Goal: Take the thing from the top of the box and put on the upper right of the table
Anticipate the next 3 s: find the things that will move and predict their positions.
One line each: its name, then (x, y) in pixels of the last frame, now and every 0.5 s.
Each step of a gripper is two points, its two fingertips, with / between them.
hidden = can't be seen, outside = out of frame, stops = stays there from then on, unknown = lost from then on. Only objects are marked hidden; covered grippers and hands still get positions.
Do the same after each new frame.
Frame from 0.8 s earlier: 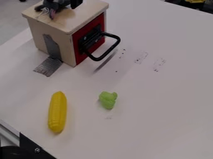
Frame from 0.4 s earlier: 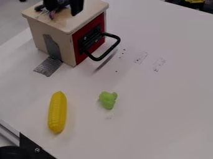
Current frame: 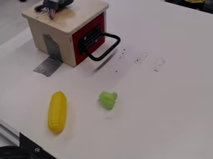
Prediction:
gray plush mouse toy: (54, 5) (54, 5) (54, 5) (51, 5) (50, 8) (102, 3) (145, 13)
black robot gripper: outside outside outside (37, 13)/(52, 16) (38, 18)/(49, 21) (90, 12)/(100, 15) (132, 23)/(143, 25)

